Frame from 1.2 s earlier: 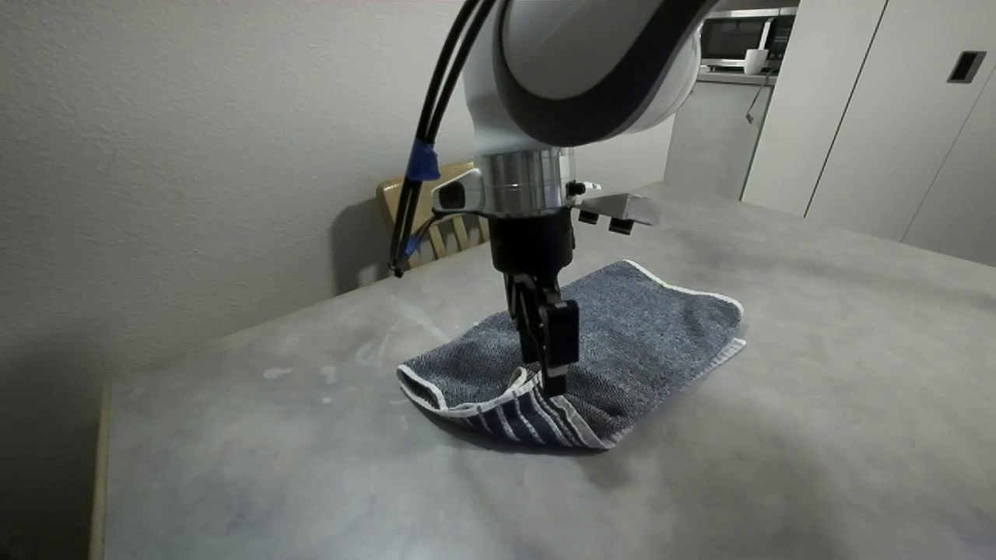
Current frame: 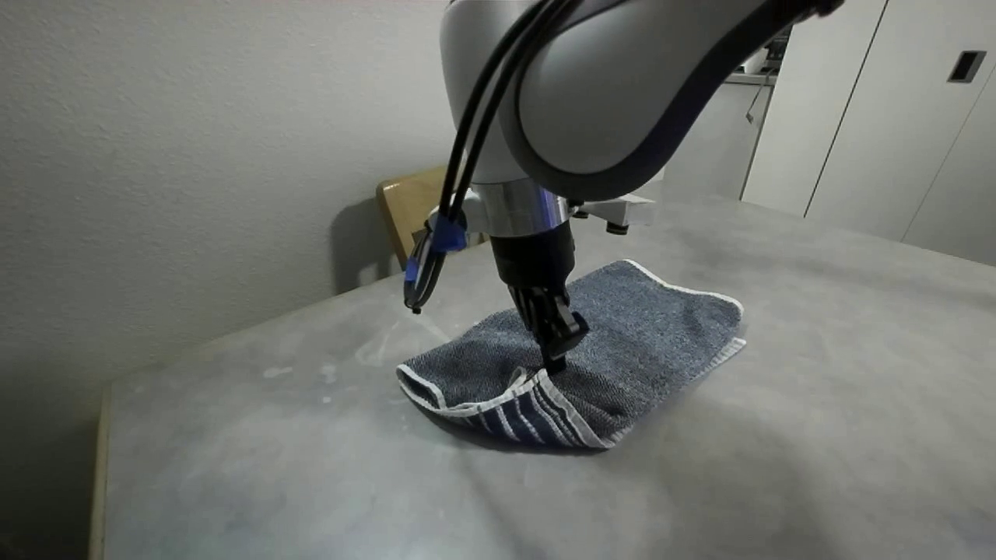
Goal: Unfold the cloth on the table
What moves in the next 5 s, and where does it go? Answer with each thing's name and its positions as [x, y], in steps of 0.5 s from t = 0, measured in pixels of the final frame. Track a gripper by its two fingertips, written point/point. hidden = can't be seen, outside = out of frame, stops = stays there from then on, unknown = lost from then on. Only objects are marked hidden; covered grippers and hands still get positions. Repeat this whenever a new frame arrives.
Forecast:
blue-gray towel: [580, 356] [575, 368] [571, 376] stops
gripper: [554, 368]/[555, 369] [534, 391]/[534, 391] [559, 427]/[559, 427] [574, 432]/[574, 432] [560, 408]/[561, 408] [549, 415]/[550, 415] [548, 441]/[548, 441] [564, 455]/[564, 455] [543, 435]/[544, 435] [534, 409]/[534, 409] [549, 396]/[552, 399]

